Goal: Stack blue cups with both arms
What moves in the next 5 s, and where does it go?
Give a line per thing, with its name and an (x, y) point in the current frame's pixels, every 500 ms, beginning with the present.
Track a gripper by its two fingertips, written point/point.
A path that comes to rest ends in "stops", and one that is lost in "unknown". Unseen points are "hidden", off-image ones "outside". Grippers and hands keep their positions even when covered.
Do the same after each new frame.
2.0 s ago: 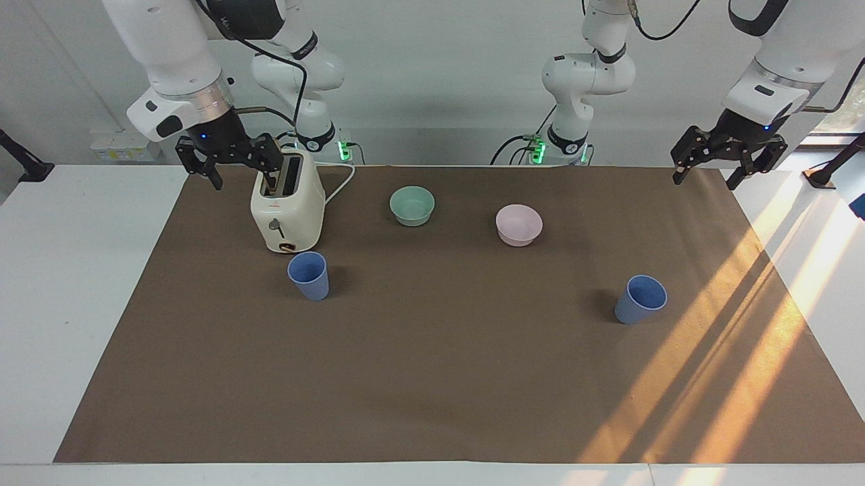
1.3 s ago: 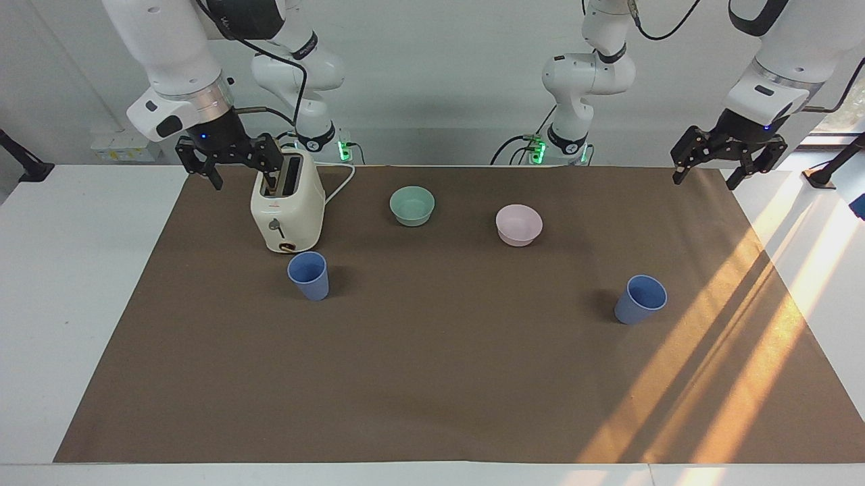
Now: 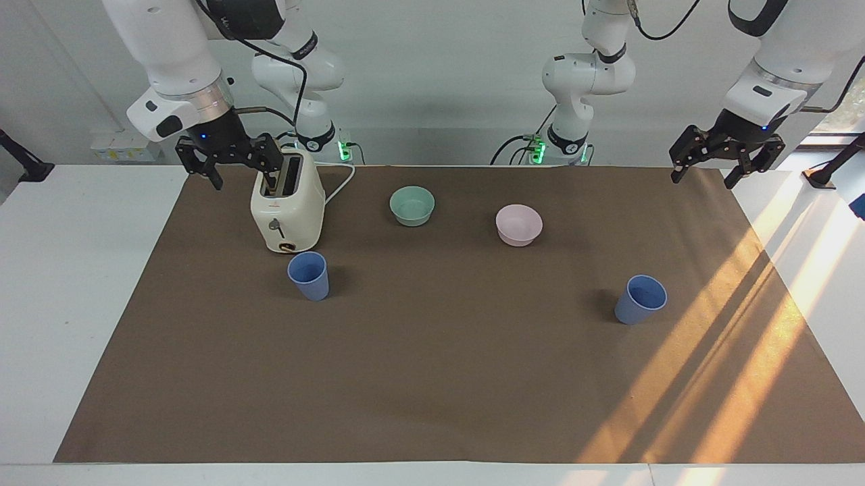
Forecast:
robot's left gripper: (678, 180)/(728, 184) (679, 179)/(728, 184) (678, 178)/(727, 183) (678, 178)/(728, 182) (678, 178)/(728, 182) (678, 178)/(727, 182) (677, 178)/(726, 182) (676, 177)/(726, 181) (677, 178)/(727, 182) (686, 208)/(735, 212) (677, 249)/(724, 253)

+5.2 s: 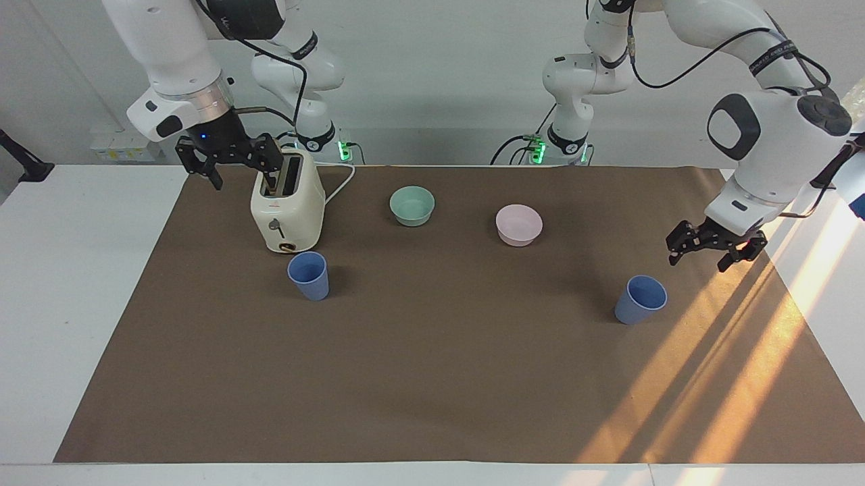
blue cup: (641, 298) (641, 298) (641, 298) (632, 296) (556, 283) (482, 265) (456, 258) stops
robot's left gripper: (676, 262)/(721, 267) (655, 296)/(690, 301) (654, 304)/(662, 305) (652, 302)/(653, 302) (575, 292)/(577, 292) (486, 271)/(488, 271) (461, 262)/(479, 264) (485, 259)/(523, 263) (596, 248)/(640, 254) (668, 220)/(717, 226) (672, 225)/(722, 230)
robot's right gripper: (222, 187)/(271, 185) (222, 187)/(271, 185) (222, 187)/(271, 185) (222, 187)/(271, 185) (222, 187)/(271, 185) (222, 187)/(271, 185) (222, 187)/(271, 185) (222, 187)/(271, 185) (223, 189)/(273, 187) (245, 240)/(288, 239) (265, 275)/(304, 273)

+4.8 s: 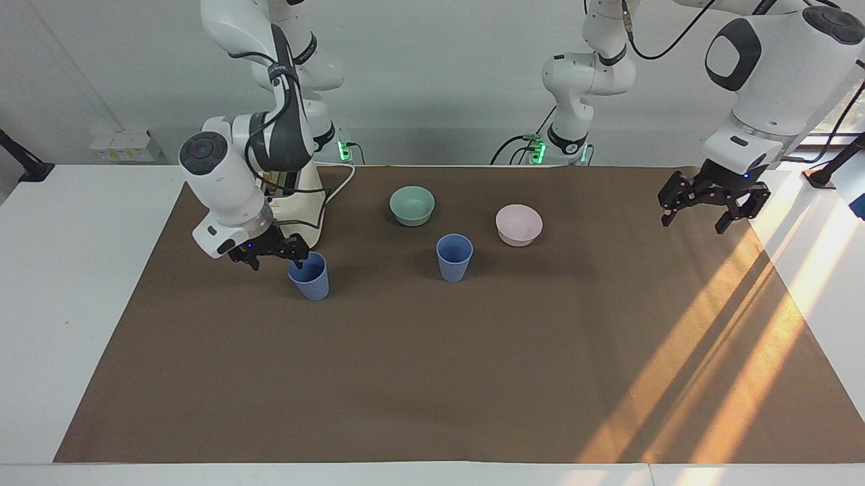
blue cup: (308, 275) (308, 275) (308, 275) (315, 260) (376, 235) (454, 219) (457, 232) (456, 237) (453, 248) stops
robot's left gripper: (669, 224)/(719, 230) (674, 224)/(724, 230) (674, 225)/(723, 230) (673, 225)/(722, 230) (673, 225)/(722, 230) (669, 222)/(717, 227) (666, 207)/(714, 213) stops
robot's right gripper: (259, 269)/(299, 267) (269, 274)/(305, 273) (288, 276)/(297, 275) (296, 257)/(298, 257) (365, 221)/(367, 221) (439, 208)/(441, 207) (438, 227)/(440, 227) (436, 230)/(438, 231) (435, 231)/(444, 231) (407, 223)/(448, 225) (304, 169)/(351, 169)

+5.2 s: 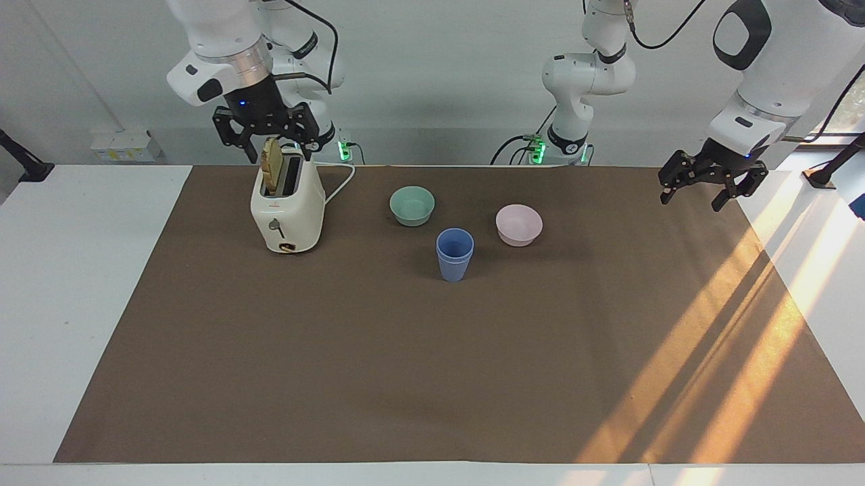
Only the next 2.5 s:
robot's right gripper: (256, 160)/(305, 158) (218, 167)/(269, 164) (223, 180)/(272, 178) stops

